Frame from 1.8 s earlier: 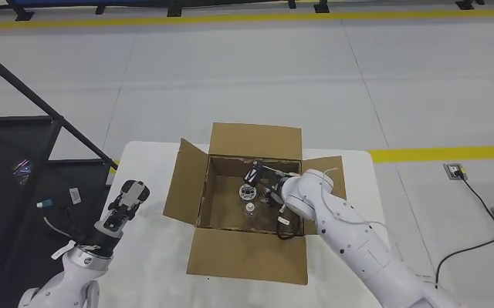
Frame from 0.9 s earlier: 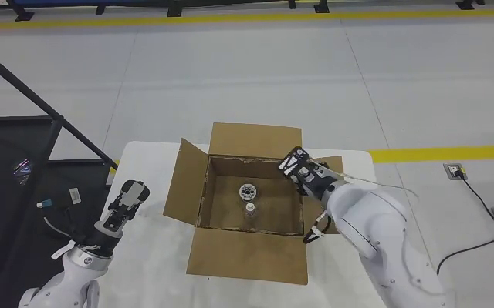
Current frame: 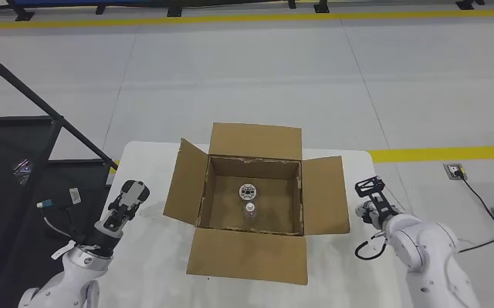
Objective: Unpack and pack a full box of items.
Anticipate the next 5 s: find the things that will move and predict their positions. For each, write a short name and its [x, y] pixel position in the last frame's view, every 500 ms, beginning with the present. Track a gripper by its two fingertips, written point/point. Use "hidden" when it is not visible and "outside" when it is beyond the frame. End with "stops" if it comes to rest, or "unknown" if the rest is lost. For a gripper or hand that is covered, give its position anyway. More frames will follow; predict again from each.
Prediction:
small clear bottle with white cap: [250, 211] [250, 211] [250, 211] [250, 211] [250, 211] [249, 207] hidden hidden hidden [369, 235] [369, 235]
robot's right gripper: [362, 208]/[374, 204] [349, 215]/[380, 203] [360, 182]/[420, 174] [260, 211]/[287, 170] [241, 226]/[261, 188] [244, 211]/[249, 202] [287, 185]/[294, 177] [364, 204]/[375, 200] [373, 229]/[382, 226] [364, 234]/[374, 231] [354, 214]/[404, 197]

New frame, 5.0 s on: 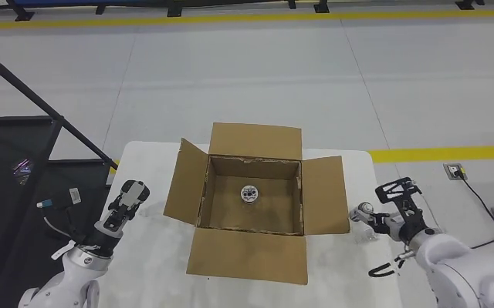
round metal part with holes: [249, 194] [249, 194] [249, 194] [248, 193] [246, 192] hidden hidden [326, 190] [375, 245] [359, 267] [359, 265]
robot's right gripper: [354, 214]/[404, 197] [253, 215]/[280, 173] [234, 214]/[260, 182] [236, 207]/[261, 183] [233, 189]/[244, 178] [249, 198]/[262, 183] [265, 192]/[280, 178] [318, 191]/[338, 181] [369, 248]/[386, 238] [352, 270]/[367, 261] [355, 262]/[370, 256]

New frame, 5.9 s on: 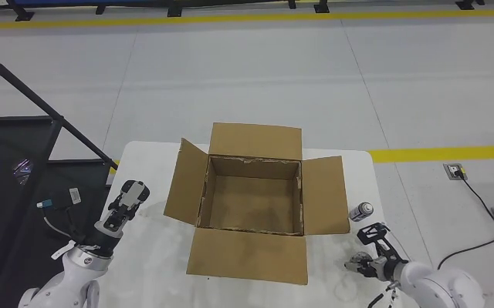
cardboard box: [252, 197] [252, 197] [252, 197] [252, 197] [245, 197] [239, 196] stops
robot's right gripper: [345, 267]/[381, 251] [365, 245]/[396, 225] [337, 195]/[358, 194] [320, 195]/[344, 195] [305, 201]/[330, 200] [295, 201]/[323, 198] [337, 228]/[368, 212] [362, 270]/[400, 266] [346, 270]/[386, 270] [338, 267]/[379, 267] [340, 261]/[382, 265]

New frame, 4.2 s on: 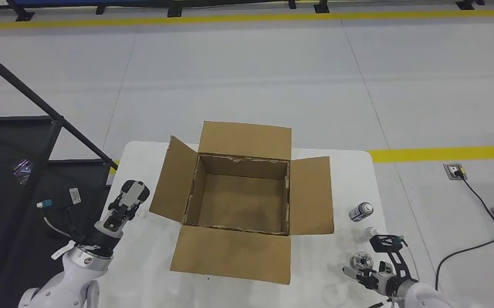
round metal part with holes: [360, 262] [360, 262] [361, 260] [349, 244] [319, 212] [301, 192] hidden hidden hidden hidden [245, 195]
robot's left gripper: [140, 183]/[140, 184] [140, 183]/[140, 184] [140, 183]/[140, 184] [140, 183]/[140, 184] [140, 183]/[139, 184] [116, 192]/[111, 193] [110, 197]/[104, 198] stops
robot's right gripper: [343, 271]/[384, 271] [339, 263]/[382, 266] [346, 259]/[378, 263] [353, 250]/[369, 250] [338, 210]/[356, 206] [255, 188]/[272, 181] [228, 194]/[243, 187] [230, 196]/[249, 189] [218, 197]/[256, 182] [208, 207]/[247, 185] [289, 195]/[340, 181]

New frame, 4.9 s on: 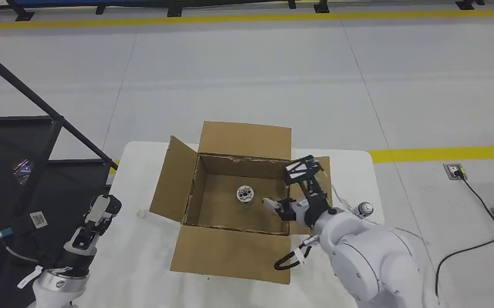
small clear bottle with white cap: hidden [369, 235] [369, 235] [370, 229] [363, 205] [301, 192] [266, 191] [269, 195] hidden hidden [271, 196]
robot's right gripper: [261, 203]/[311, 182] [359, 218]/[406, 222] [353, 231]/[394, 235] [370, 229]/[379, 230] [384, 197]/[393, 197] [305, 191]/[313, 187] [259, 184]/[267, 180] [254, 192]/[271, 184] [252, 188]/[273, 178] [277, 184]/[322, 168] [348, 185]/[395, 191]

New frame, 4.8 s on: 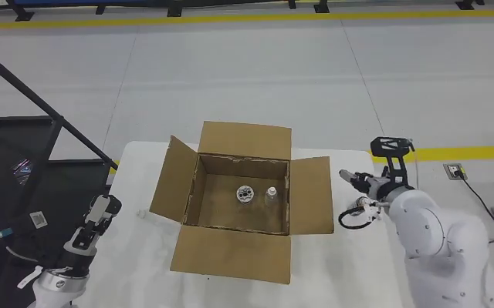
spray can: [359, 206] [359, 204] [360, 203] [326, 167] [246, 202] [247, 211] stops
robot's left gripper: [110, 197]/[104, 198] [110, 197]/[104, 198] [110, 197]/[104, 198] [110, 197]/[104, 198] [110, 197]/[104, 198] [110, 197]/[104, 198] [110, 197]/[104, 198] [112, 196]/[127, 190] [148, 187]/[174, 188] [175, 188]/[202, 192] [188, 193]/[216, 196]
robot's right gripper: [338, 172]/[386, 175] [345, 197]/[387, 203] [359, 196]/[369, 198] [327, 168]/[338, 166] [242, 204]/[252, 198] [243, 212]/[252, 206] [234, 216]/[257, 200] [222, 205]/[258, 184] [280, 190]/[320, 175] [328, 179]/[348, 190] [313, 188]/[320, 191]

